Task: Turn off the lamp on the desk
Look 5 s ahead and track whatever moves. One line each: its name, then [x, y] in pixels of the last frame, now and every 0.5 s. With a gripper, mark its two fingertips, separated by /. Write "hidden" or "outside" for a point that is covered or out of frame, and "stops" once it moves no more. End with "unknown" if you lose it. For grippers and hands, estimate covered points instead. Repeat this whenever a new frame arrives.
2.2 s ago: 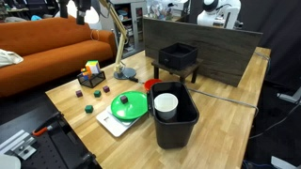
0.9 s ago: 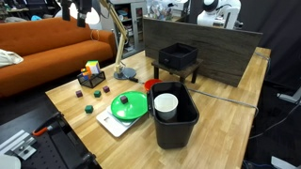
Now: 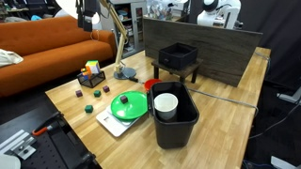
gripper: [88, 31]/[83, 28] [110, 32]/[103, 31] [112, 32]/[104, 31] [126, 32]/[118, 30] [139, 33]/[131, 31] [141, 33]/[133, 31] [141, 34]/[133, 32] [141, 40]/[133, 38] [137, 46]/[132, 44] [137, 50]/[136, 50] [138, 52]/[138, 52]

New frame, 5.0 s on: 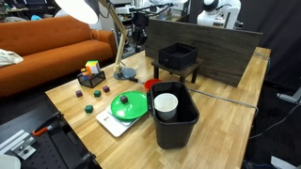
gripper: [138, 52]/[138, 52] [137, 57]/[137, 57] [135, 63]/[135, 63] [133, 68]/[133, 68] [135, 69]/[135, 69] [137, 69]/[137, 69] [137, 70]/[137, 70] [139, 75]/[139, 75] [139, 74]/[139, 74] [134, 75]/[134, 75] [134, 78]/[134, 77]

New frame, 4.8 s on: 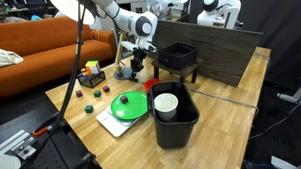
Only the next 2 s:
gripper: [134, 77]/[134, 77] [134, 78]/[134, 78] [137, 74]/[137, 74] [138, 68]/[138, 68] [136, 63]/[136, 63]

